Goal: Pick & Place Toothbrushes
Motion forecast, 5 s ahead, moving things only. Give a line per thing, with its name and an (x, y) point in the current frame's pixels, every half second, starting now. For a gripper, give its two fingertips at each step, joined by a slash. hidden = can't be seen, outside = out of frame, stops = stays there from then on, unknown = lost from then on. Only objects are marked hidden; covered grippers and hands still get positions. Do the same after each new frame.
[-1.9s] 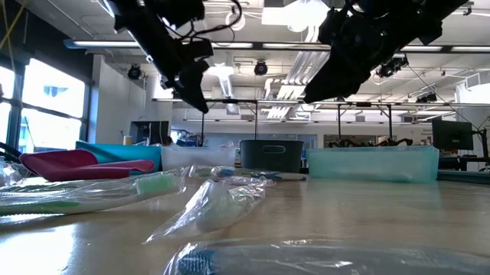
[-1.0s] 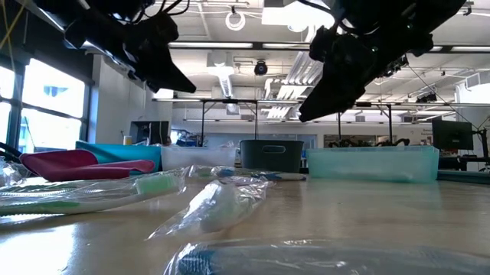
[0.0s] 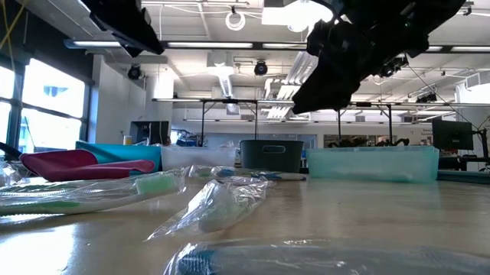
wrapped green and white toothbrush: (63, 186) (63, 186) (63, 186) (63, 186) (63, 186) (63, 186) (63, 186) (64, 185) (71, 181) (102, 169) (174, 142)
wrapped pale green toothbrush: (11, 175) (11, 175) (11, 175) (11, 175) (11, 175) (11, 175) (11, 175) (13, 174) (22, 170) (60, 159) (140, 139)
magenta pouch: (84, 166) (84, 166) (84, 166) (84, 166) (84, 166) (84, 166) (84, 166) (86, 166) (91, 165) (103, 165) (114, 167)
robot's left gripper: (161, 53)/(161, 53) (138, 83)/(138, 83) (121, 107)/(121, 107) (129, 105)/(125, 102) (109, 131)/(91, 123) (107, 162)/(89, 158) (85, 197)/(64, 198) (81, 199)/(72, 200) (79, 200)/(75, 200) (141, 170)/(140, 170) (210, 137)/(209, 136)
robot's right gripper: (293, 100)/(293, 111) (292, 96)/(292, 107) (293, 95)/(292, 107) (293, 95)/(292, 107) (294, 96)/(293, 108) (294, 96)/(293, 108) (294, 96)/(293, 108) (294, 96)/(293, 108) (294, 96)/(293, 108) (301, 95)/(299, 109) (310, 95)/(306, 110)

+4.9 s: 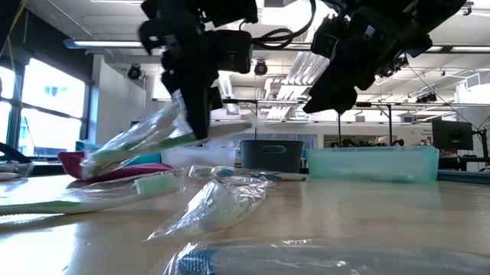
wrapped green and white toothbrush: (168, 143) (185, 135) (163, 122) (193, 115) (219, 106) (232, 90) (251, 61) (255, 53) (256, 49) stops
wrapped pale green toothbrush: (133, 139) (146, 141) (92, 147) (67, 165) (47, 180) stops
magenta pouch: (113, 167) (121, 167) stops
robot's left gripper: (201, 140)/(200, 139) (229, 122)/(229, 121) (203, 110)/(202, 109) (221, 85)/(221, 84) (241, 79)/(242, 78) (248, 75)/(248, 74) (262, 40)/(262, 39) (264, 32)/(264, 31) stops
robot's right gripper: (309, 95)/(304, 109) (311, 95)/(307, 110) (312, 93)/(307, 109) (312, 94)/(308, 109) (312, 94)/(308, 109) (312, 93)/(307, 109) (299, 90)/(297, 103) (273, 54)/(273, 67) (259, 46)/(261, 59) (252, 45)/(254, 53) (253, 50)/(253, 51)

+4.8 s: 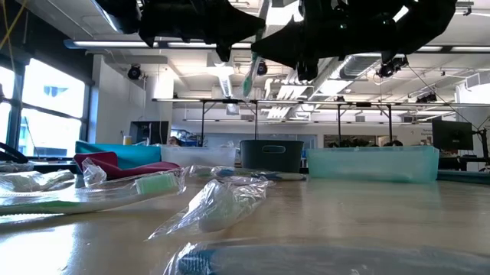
wrapped green and white toothbrush: (256, 47) (257, 50) (257, 52) (258, 57) (259, 63) (266, 64) (281, 62) (293, 60) (289, 60) (273, 95) (273, 126)
robot's left gripper: (265, 27)/(265, 26) (263, 36)/(263, 33) (263, 45)/(262, 35) (262, 47)/(261, 36) (253, 52)/(250, 43) (208, 40)/(204, 32) (168, 47)/(162, 39) (167, 48)/(160, 42) (164, 62)/(157, 59) stops
robot's right gripper: (252, 49)/(253, 50) (253, 52)/(253, 53) (253, 53)/(253, 54) (253, 53)/(253, 54) (255, 62)/(255, 63) (257, 68)/(258, 68) (281, 66)/(282, 66) (303, 65)/(304, 65) (290, 64)/(291, 64) (270, 98)/(271, 98) (273, 129)/(273, 129)

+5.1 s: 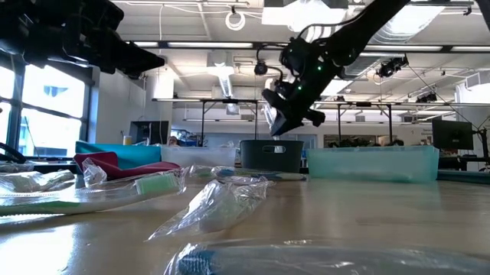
wrapped green and white toothbrush: (274, 132) (273, 140) (273, 147) (272, 155) stops
robot's right gripper: (273, 133)/(274, 134) (274, 140)/(275, 140) (273, 138)/(275, 139) (271, 136)/(278, 138) (268, 123)/(275, 126) (246, 84)/(250, 90) (229, 57)/(233, 64) (219, 36)/(222, 46) (223, 45)/(227, 51) (253, 53)/(256, 55) (262, 48)/(262, 48)

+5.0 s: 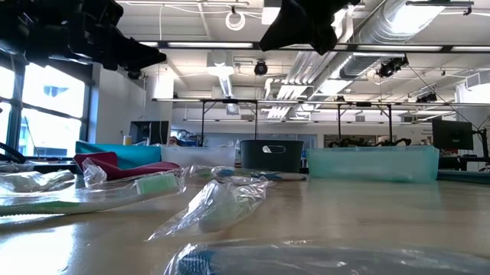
wrapped purple and white toothbrush: (225, 176) (225, 176) (225, 176) (225, 176) (225, 176) (225, 176) (225, 176) (226, 176) (228, 174) (226, 133) (219, 95)
robot's right gripper: (262, 48)/(262, 48) (247, 27)/(247, 27) (239, 68)/(240, 68) (240, 107)/(242, 108) (234, 144)/(245, 148) (237, 166)/(248, 167) (232, 181)/(244, 181) (237, 183)/(243, 183) (241, 184)/(242, 184) (238, 128)/(239, 129) (234, 96)/(234, 96)

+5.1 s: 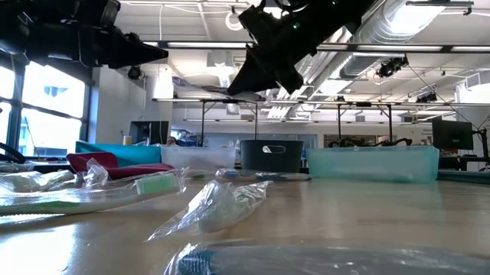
wrapped purple and white toothbrush: (217, 91) (232, 63) (223, 41) (222, 40) (219, 38) (212, 38) (204, 41) (201, 41) (198, 38) (194, 36) (192, 34)
robot's left gripper: (169, 54)/(164, 55) (170, 45)/(166, 43) (154, 58)/(161, 55) (165, 53)/(169, 48) (168, 58)/(170, 52) (178, 50)/(174, 41) (188, 42)/(181, 32) (193, 36)/(186, 26) (197, 30)/(190, 20) (197, 31)/(191, 21) (195, 28)/(193, 24)
robot's right gripper: (232, 92)/(232, 93) (242, 67)/(243, 68) (233, 46)/(234, 47) (232, 45)/(233, 45) (230, 44)/(231, 44) (222, 42)/(223, 43) (215, 48)/(216, 49) (212, 48)/(213, 49) (203, 51)/(204, 52) (203, 44)/(203, 45) (202, 44)/(203, 45)

